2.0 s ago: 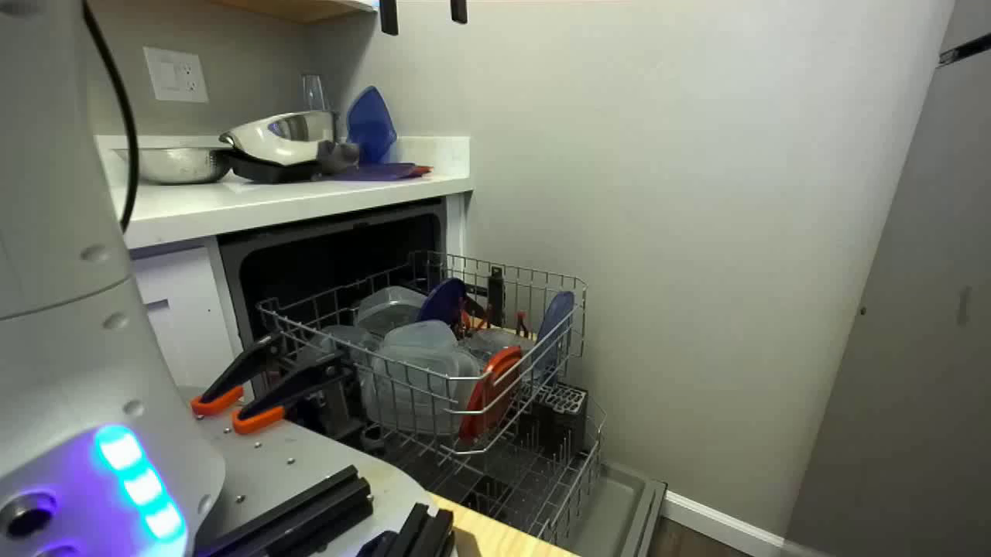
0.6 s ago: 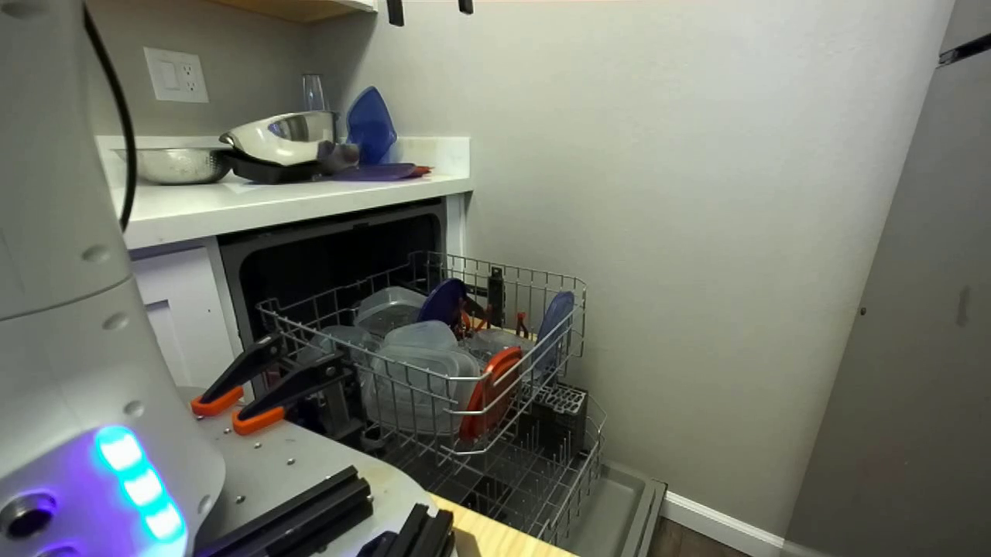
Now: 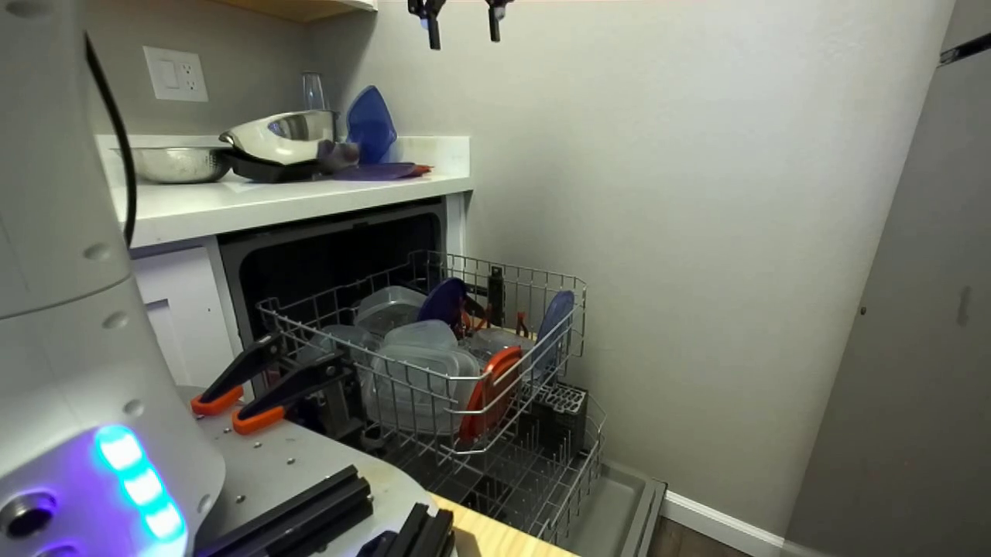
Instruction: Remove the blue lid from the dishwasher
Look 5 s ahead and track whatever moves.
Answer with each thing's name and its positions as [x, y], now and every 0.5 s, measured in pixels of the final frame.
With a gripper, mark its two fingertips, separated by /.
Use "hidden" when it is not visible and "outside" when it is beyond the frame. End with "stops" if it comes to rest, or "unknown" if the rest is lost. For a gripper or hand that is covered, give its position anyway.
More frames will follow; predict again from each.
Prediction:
gripper: [494, 44]/[439, 52] [503, 127]/[455, 129] [498, 150]/[451, 151] [498, 150]/[452, 151] [541, 159]/[494, 161] [581, 193]/[536, 191] [583, 224]/[541, 220] [579, 250]/[538, 242] [574, 271]/[534, 259] [572, 288]/[533, 274] [582, 303]/[543, 288]

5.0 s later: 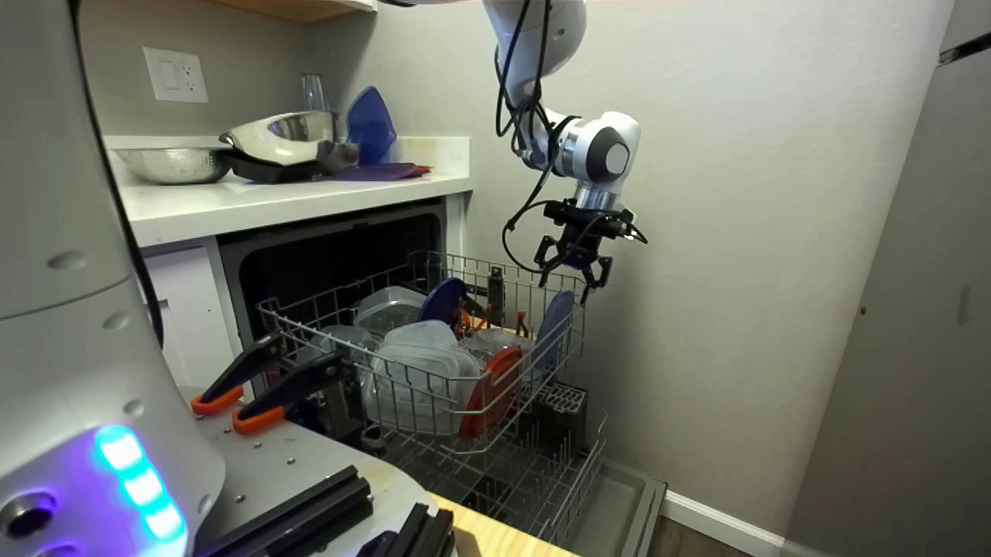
translucent blue lid: [551, 334] [551, 334] [550, 334] [559, 290] [573, 231] [553, 194] [500, 174] [471, 175] [452, 162] [444, 151] [444, 155]
gripper: [582, 303]/[543, 288] [572, 305]/[552, 297] [565, 301]/[560, 299] [571, 271]/[565, 269] [585, 196]/[579, 196] [568, 153]/[561, 153] [514, 140]/[508, 138] [491, 146]/[486, 144] [464, 142]/[459, 139] [459, 122]/[455, 119] [465, 141]/[461, 137]

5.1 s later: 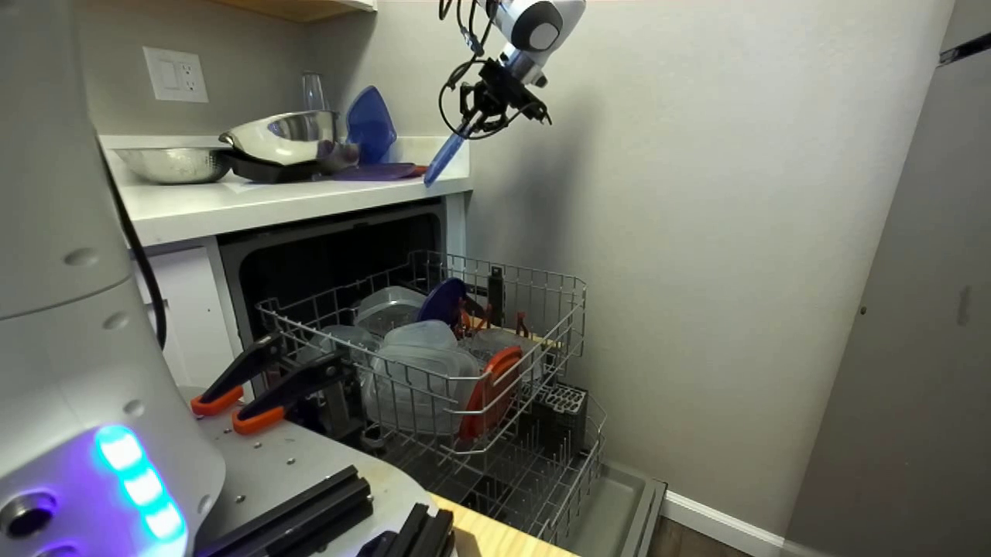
translucent blue lid: [444, 156] [421, 152] [406, 158] [398, 160] [372, 162] [366, 164] [369, 175] stops
gripper: [464, 138]/[460, 135] [446, 130]/[442, 126] [429, 144]/[425, 140] [424, 146]/[420, 142] [393, 154]/[390, 149] [390, 155]/[383, 146] [409, 163]/[391, 140] [439, 160]/[414, 132] [485, 165]/[455, 146] [512, 165]/[478, 152] [518, 163]/[483, 153]

